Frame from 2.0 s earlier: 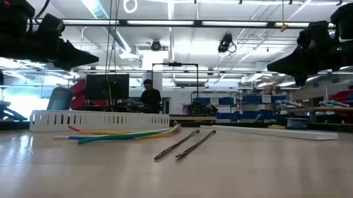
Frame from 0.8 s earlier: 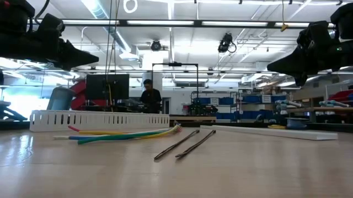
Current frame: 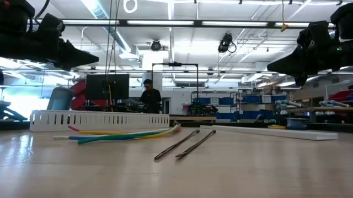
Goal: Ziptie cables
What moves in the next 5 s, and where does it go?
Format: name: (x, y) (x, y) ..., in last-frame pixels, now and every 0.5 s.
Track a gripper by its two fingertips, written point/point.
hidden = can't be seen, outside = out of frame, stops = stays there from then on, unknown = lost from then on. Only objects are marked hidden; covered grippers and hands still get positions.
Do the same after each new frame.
robot's right gripper: (268, 66)/(268, 66) (268, 66)/(268, 66) (268, 66)/(268, 66) (268, 66)/(268, 66) (268, 66)/(268, 66) (268, 66)/(268, 66) (268, 65)/(268, 65) (259, 69)/(259, 69) (235, 86)/(235, 86) (215, 100)/(215, 100) (208, 114)/(208, 114)

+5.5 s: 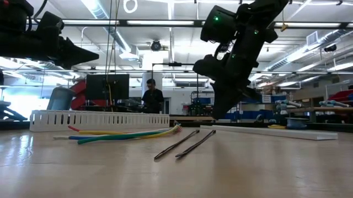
black zip tie: (196, 145) (196, 145) (196, 145) (196, 145) (229, 143) (277, 140) (276, 134) (268, 120) (230, 111) (218, 107) (216, 107)
robot's left gripper: (99, 57)/(99, 57) (99, 58)/(99, 58) (99, 59)/(99, 58) (99, 59)/(99, 59) (99, 60)/(99, 59) (99, 51)/(99, 51) (101, 70)/(100, 69) (108, 76)/(107, 72) (126, 71)/(125, 66) (160, 73)/(160, 67) (183, 73)/(183, 66)
robot's right gripper: (215, 117)/(215, 117) (219, 129)/(219, 129) (207, 124)/(210, 126) (209, 126)/(214, 128) (213, 138)/(214, 138) (208, 130)/(208, 130) (207, 124)/(207, 124) (198, 90)/(198, 90) (182, 77)/(182, 77) (178, 68)/(178, 68) (177, 67)/(177, 67)

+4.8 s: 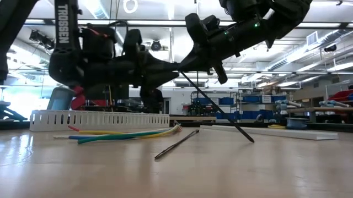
black zip tie: (216, 106) (216, 109) (216, 112) (216, 111) (214, 109) (214, 108) (210, 114) (189, 117) (180, 103) (181, 95) (184, 100)
black zip tie: (177, 145) (177, 145) (177, 145) (177, 145) (177, 145) (177, 145) (177, 145) (177, 145) (177, 145) (147, 141) (127, 139)
robot's left gripper: (180, 74)/(179, 68) (183, 75)/(183, 68) (183, 76)/(183, 69) (177, 81)/(177, 75) (182, 77)/(182, 71) (185, 77)/(185, 75) (184, 77)/(184, 76) (172, 88)/(172, 88) (175, 82)/(175, 82) (180, 80)/(180, 80) (180, 80)/(180, 80)
robot's right gripper: (177, 67)/(177, 67) (176, 66)/(176, 66) (176, 66)/(176, 66) (177, 69)/(177, 69) (177, 68)/(177, 68) (176, 68)/(176, 68) (176, 67)/(176, 68) (188, 91)/(191, 94) (184, 78)/(186, 81) (177, 83)/(178, 85) (177, 84)/(179, 86)

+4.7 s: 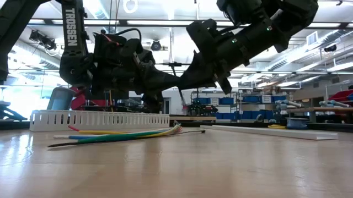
black zip tie: (181, 95) (185, 104) (187, 106) (187, 106) (187, 106) (187, 106) (192, 108) (165, 123) (171, 122) (176, 123) (183, 120)
robot's left gripper: (180, 80)/(180, 80) (181, 78)/(181, 78) (182, 74)/(181, 73) (182, 68)/(181, 67) (182, 68)/(182, 66) (182, 67)/(182, 66) (180, 68)/(180, 68) (177, 84)/(177, 84) (181, 88)/(181, 88) (183, 92)/(183, 92) (185, 92)/(185, 92)
robot's right gripper: (177, 84)/(179, 85) (177, 85)/(177, 86) (177, 84)/(177, 84) (178, 84)/(178, 84) (178, 83)/(178, 83) (178, 83)/(178, 83) (178, 83)/(178, 84) (178, 83)/(178, 83) (187, 94)/(186, 91) (189, 98)/(186, 94) (183, 114)/(180, 108)

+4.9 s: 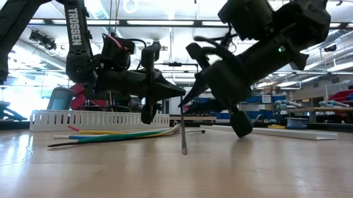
black zip tie: (183, 123) (187, 111) (186, 108) (186, 107) (185, 111) (179, 96) (177, 93) (178, 91) stops
robot's left gripper: (185, 92)/(185, 92) (184, 95)/(184, 95) (180, 101)/(180, 101) (180, 101)/(180, 101) (186, 88)/(186, 88) (176, 78)/(176, 78) (175, 78)/(175, 78) (178, 72)/(178, 72) stops
robot's right gripper: (183, 113)/(180, 107) (183, 115)/(180, 110) (187, 113)/(187, 112) (188, 105)/(188, 105) (180, 118)/(180, 118) (172, 87)/(172, 87) (172, 79)/(172, 79) (172, 78)/(172, 78) (171, 77)/(171, 77) (171, 77)/(171, 77) (169, 73)/(169, 73)

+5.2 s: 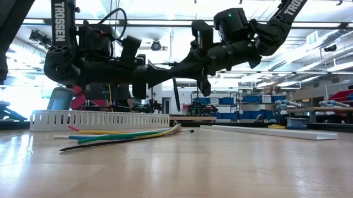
black zip tie: (175, 91) (177, 92) (175, 93) (171, 96) (177, 96) (181, 96) (179, 96) (177, 96) (159, 101) (120, 118) (107, 122)
robot's left gripper: (176, 74)/(176, 74) (176, 76)/(176, 76) (176, 78)/(176, 78) (173, 82)/(173, 82) (179, 81)/(179, 81) (182, 81)/(182, 81) (182, 83)/(182, 83) (182, 83)/(182, 83) (165, 88)/(165, 88) (127, 114)/(127, 114) (119, 117)/(119, 118)
robot's right gripper: (169, 72)/(169, 72) (169, 72)/(170, 72) (170, 68)/(171, 75) (175, 68)/(175, 75) (174, 69)/(175, 76) (174, 72)/(174, 73) (176, 72)/(176, 72) (177, 69)/(177, 71) (183, 77)/(183, 84) (188, 81)/(187, 88) (183, 85)/(184, 92)

